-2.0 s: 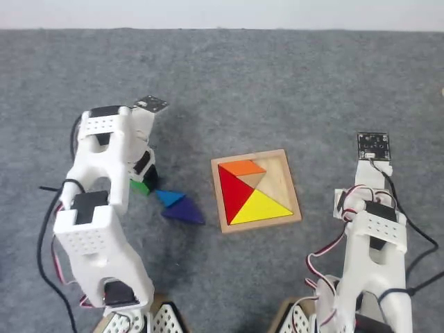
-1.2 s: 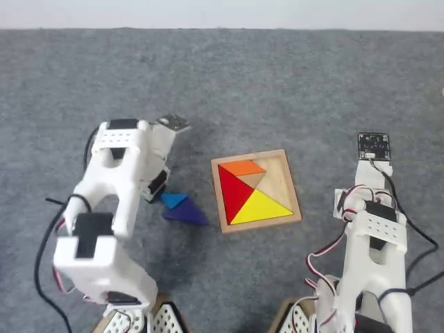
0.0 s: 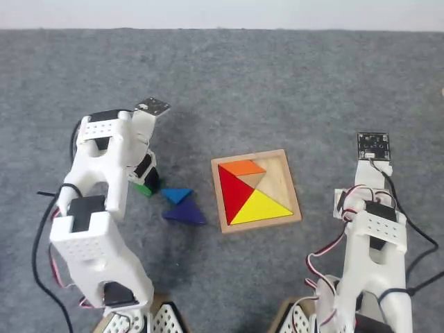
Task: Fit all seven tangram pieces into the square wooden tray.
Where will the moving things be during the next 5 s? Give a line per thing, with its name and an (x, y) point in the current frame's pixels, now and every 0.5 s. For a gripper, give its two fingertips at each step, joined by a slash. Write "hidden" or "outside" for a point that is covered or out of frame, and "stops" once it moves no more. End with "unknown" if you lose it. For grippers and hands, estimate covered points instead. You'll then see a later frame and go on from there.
left gripper: (136, 178)/(155, 191) (136, 182)/(155, 197) (135, 181)/(156, 196) (135, 175)/(153, 188) (135, 176)/(158, 194) (133, 175)/(155, 192) (130, 173)/(150, 187) (134, 173)/(157, 188) (135, 171)/(145, 178) (137, 177)/(161, 195) (137, 173)/(160, 187)

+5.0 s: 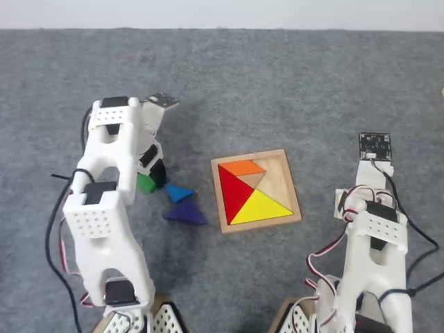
green square piece: (147, 180) (148, 189) (167, 196) (230, 185) (256, 184) (272, 187) (273, 188) (271, 187) (271, 186) (271, 187) (268, 189)
left gripper: (137, 173)/(160, 187) (140, 181)/(160, 196) (159, 190)/(180, 204) (222, 177)/(241, 189) (249, 176)/(269, 189) (264, 180)/(286, 193) (265, 180)/(287, 194) (268, 173)/(284, 185) (271, 168)/(285, 177) (272, 170)/(281, 176) (264, 165)/(273, 171)
right gripper: (357, 216)/(366, 217) (357, 216)/(366, 217) (359, 217)/(367, 218) (368, 220)/(376, 221) (375, 224)/(383, 226) (381, 228)/(389, 230) stops

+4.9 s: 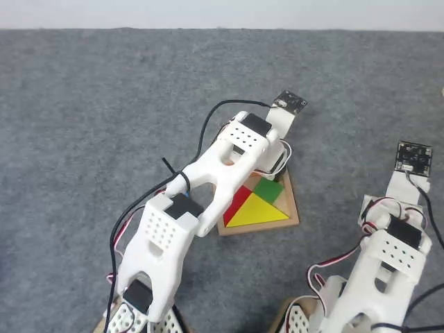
green square piece: (268, 189) (268, 189) (268, 189) (268, 189) (268, 189) (268, 189) (270, 188) (273, 185) (276, 183) stops
dark blue triangle: hidden (190, 216) (190, 216) hidden hidden hidden hidden (205, 215) (205, 206) (205, 198) (203, 198)
square wooden tray: (253, 194) (253, 194) (253, 194) (253, 194) (253, 194) (253, 194) (255, 193) (258, 191) (262, 188) (264, 186) (264, 186)
large red triangle: (231, 195) (231, 195) (231, 195) (231, 195) (231, 195) (231, 195) (233, 195) (237, 194) (241, 193) stops
large yellow triangle: (256, 212) (256, 212) (256, 212) (256, 212) (256, 212) (256, 212) (258, 211) (263, 209) (267, 206) (271, 204) (271, 204)
orange parallelogram: (240, 170) (240, 170) (240, 170) (240, 170) (240, 170) (240, 170) (241, 170) (243, 169) (246, 167) stops
left gripper: (268, 174)/(277, 180) (247, 127)/(255, 133) (170, 109)/(181, 111) (142, 127)/(156, 132) (157, 165)/(174, 175) (172, 204)/(191, 218) (181, 217)/(201, 233) (186, 213)/(205, 227) (185, 205)/(202, 217) (184, 197)/(202, 209) (190, 194)/(210, 209)
right gripper: (380, 228)/(388, 230) (380, 227)/(388, 229) (371, 224)/(379, 225) (371, 226)/(379, 228) (377, 234)/(385, 236) (383, 241)/(391, 244) (385, 244)/(393, 247) stops

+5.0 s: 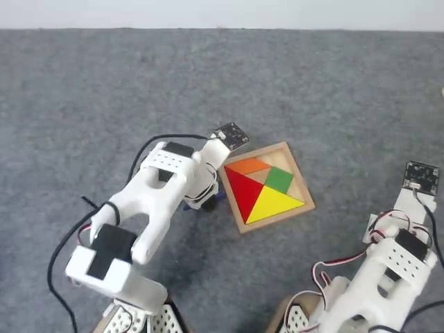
dark blue triangle: (203, 198) (234, 169) (257, 137) (257, 137) (257, 137) (257, 136) (257, 136) (254, 135) (254, 131) (255, 130) (235, 137)
left gripper: (190, 194)/(210, 209) (199, 193)/(209, 201) (187, 169)/(200, 178) (226, 139)/(244, 149) (248, 128)/(268, 137) (237, 131)/(248, 138) (245, 123)/(263, 131) (247, 131)/(263, 140) (240, 130)/(253, 139) (247, 119)/(265, 126) (224, 124)/(239, 131)
right gripper: (385, 244)/(393, 247) (385, 244)/(393, 247) (385, 244)/(393, 247) (389, 237)/(398, 240) (382, 234)/(390, 237) (382, 234)/(390, 237) (380, 234)/(388, 236) stops

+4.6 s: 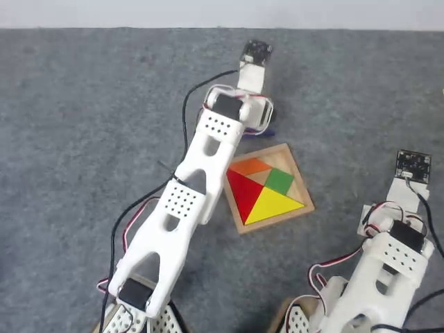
small light blue triangle: hidden hidden (180, 194) (180, 194) (180, 194) (180, 194) (180, 194) (180, 198) (180, 203) (180, 204) hidden
dark blue triangle: (255, 130) (230, 138) (206, 147) (207, 148) (207, 148) (207, 148) (205, 152) (188, 173) (178, 186) (177, 187) hidden
left gripper: (250, 117)/(269, 123) (217, 126)/(232, 133) (185, 135)/(195, 142) (184, 127)/(200, 136) (190, 142)/(211, 155) (184, 137)/(200, 148) (192, 133)/(206, 142) (186, 157)/(199, 166) (169, 173)/(182, 183) (162, 186)/(177, 197) (167, 202)/(185, 217)

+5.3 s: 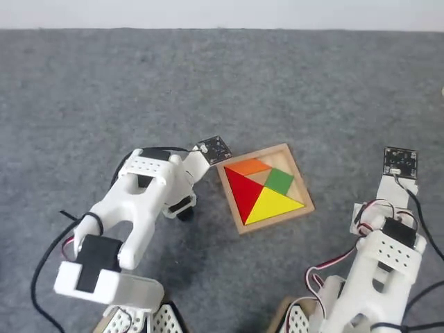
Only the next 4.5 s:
left gripper: (166, 203)/(186, 220) (162, 206)/(177, 218) (158, 206)/(172, 217) (154, 205)/(168, 216) (158, 201)/(171, 211) (193, 183)/(206, 192) (228, 164)/(242, 173) (265, 167)/(277, 176) (282, 182)/(294, 191) (281, 181)/(294, 190)
right gripper: (371, 233)/(379, 235) (371, 233)/(379, 235) (371, 233)/(379, 235) (371, 233)/(379, 235) (372, 234)/(381, 236) (378, 236)/(386, 238) (383, 239)/(391, 241) (401, 246)/(408, 250) outside outside

